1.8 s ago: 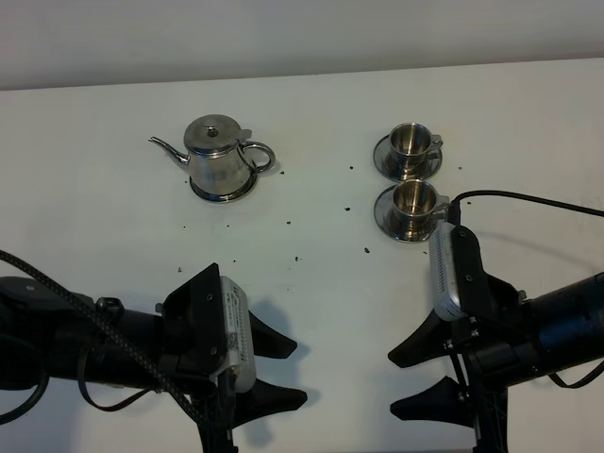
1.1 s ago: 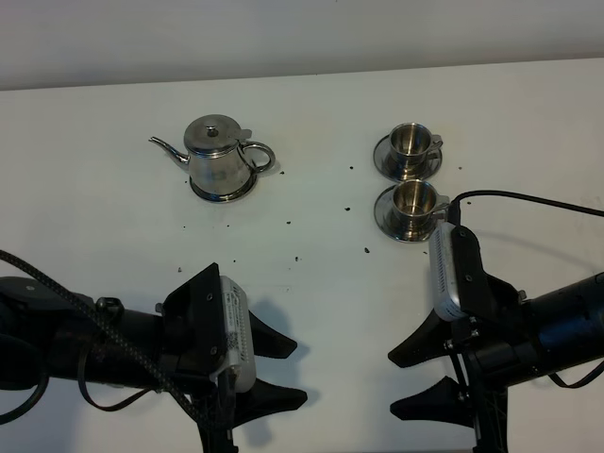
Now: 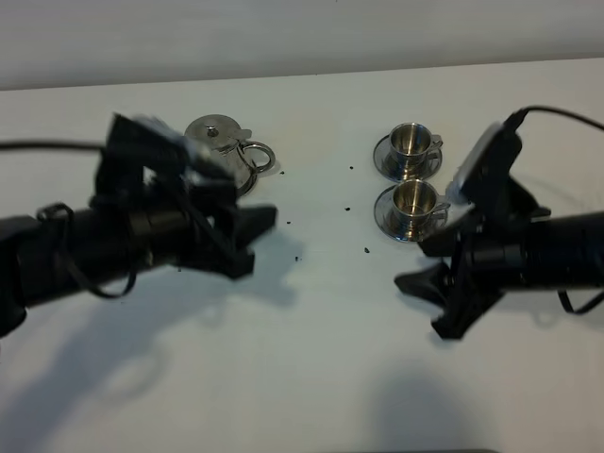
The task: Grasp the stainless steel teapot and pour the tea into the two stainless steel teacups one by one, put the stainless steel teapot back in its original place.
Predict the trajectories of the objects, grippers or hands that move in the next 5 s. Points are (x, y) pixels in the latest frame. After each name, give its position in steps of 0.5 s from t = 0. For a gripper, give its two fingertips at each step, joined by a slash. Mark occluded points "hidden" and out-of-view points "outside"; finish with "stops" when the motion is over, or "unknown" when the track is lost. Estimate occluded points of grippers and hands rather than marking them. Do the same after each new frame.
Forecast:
left gripper: (236, 186)/(277, 212) (204, 191)/(237, 213) (154, 203)/(173, 230) (129, 172)/(144, 202) (162, 146)/(172, 176) (187, 142)/(195, 174) (192, 140)/(200, 173) (192, 138)/(200, 171) (194, 133)/(202, 165) (197, 125)/(205, 156) (280, 111)/(286, 145)
right gripper: (419, 243)/(394, 280) (423, 215)/(397, 245) (422, 198)/(398, 223) (491, 194)/(477, 229) (602, 274)/(593, 308) outside outside outside outside outside outside

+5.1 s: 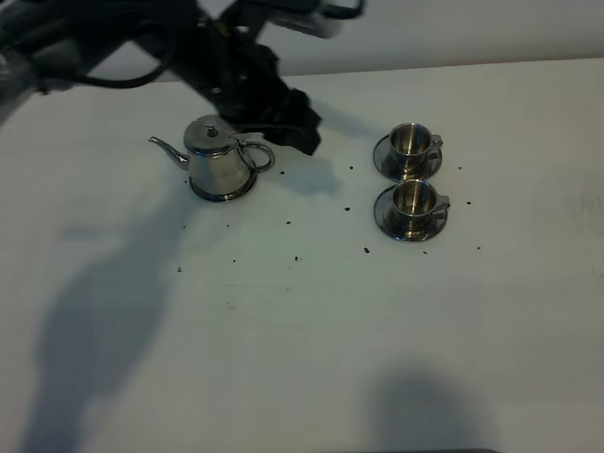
left gripper: (304, 109)/(310, 143) (299, 119)/(321, 148) (282, 122)/(312, 148) (271, 139)/(308, 164) (264, 164)/(298, 187) (269, 157)/(301, 179) (274, 155)/(306, 175) (268, 162)/(301, 182) (263, 170)/(296, 189) (259, 174)/(292, 194) (242, 191)/(276, 208)

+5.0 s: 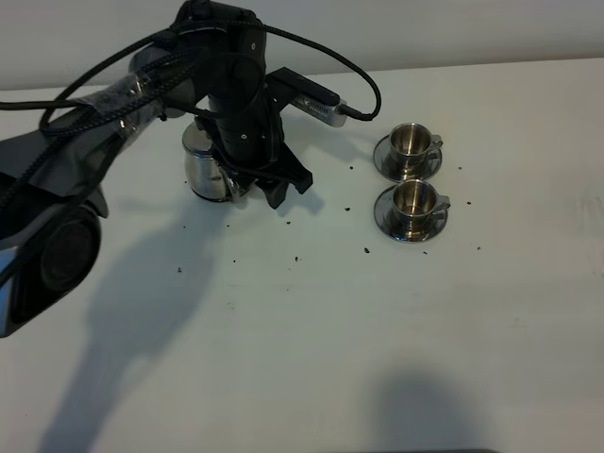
left gripper: (241, 193)/(275, 210) (229, 207)/(262, 228) (206, 202)/(242, 220) (185, 194)/(224, 205) (163, 185)/(206, 190) (179, 193)/(221, 195) (185, 184)/(228, 185) (190, 187)/(232, 188) (194, 192)/(233, 191) (197, 195)/(229, 194) (201, 196)/(223, 196)

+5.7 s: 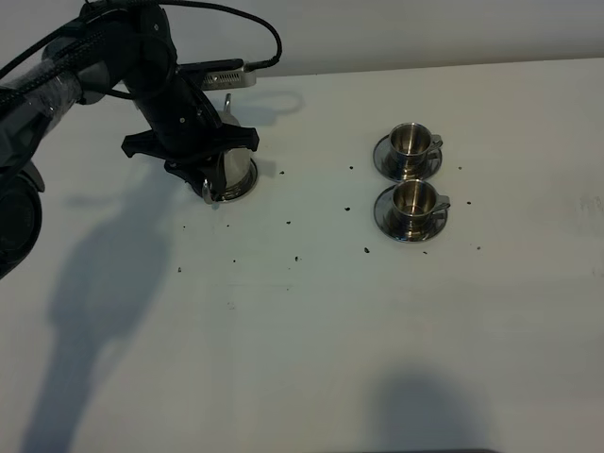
stainless steel teapot: (219, 152) (215, 148) (222, 110) (259, 94) (298, 107) (314, 124) (323, 140) (328, 158) (328, 172) (332, 170) (334, 166)
left gripper: (206, 197)/(215, 198) (200, 191)/(211, 192) (194, 153)/(203, 157) (220, 137)/(229, 141) (253, 139)/(260, 145) (269, 147)/(275, 154) (279, 156)/(284, 164) (286, 168)/(290, 176) (289, 178)/(292, 187) (296, 175)/(298, 183) (299, 170)/(301, 179)

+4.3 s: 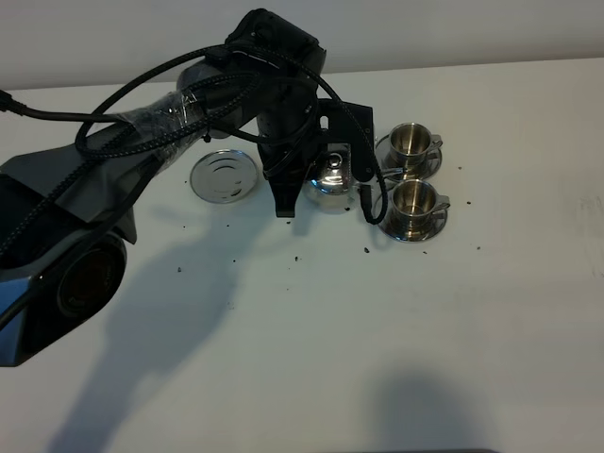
stainless steel teapot: (331, 172) (333, 167) (334, 163) (330, 160) (332, 161) (335, 160) (344, 151) (352, 145) (355, 139) (357, 135) (357, 134)
left gripper: (294, 176)/(296, 185) (298, 172)/(300, 180) (299, 168)/(300, 176) (294, 163)/(296, 172) (295, 161)/(296, 169) (300, 155)/(299, 163) (310, 141)/(309, 149) (319, 132)/(317, 140) (322, 122)/(321, 131) (326, 115)/(324, 124) (328, 112)/(324, 121)

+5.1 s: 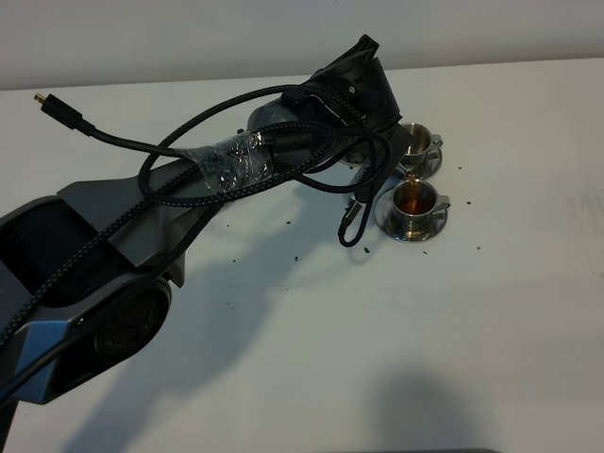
stainless steel teapot: (357, 134) (357, 134) (357, 134) (358, 134) (357, 141) (349, 150) (347, 160) (337, 168) (331, 144) (328, 103) (328, 100)
left gripper: (328, 111)/(325, 120) (329, 110)/(326, 119) (330, 109)/(327, 118) (332, 109)/(328, 118) (327, 122)/(324, 130) (315, 140)/(313, 148) (310, 168)/(311, 177) (293, 189)/(299, 197) (287, 169)/(293, 176) (289, 127)/(293, 134) (291, 119)/(294, 126)

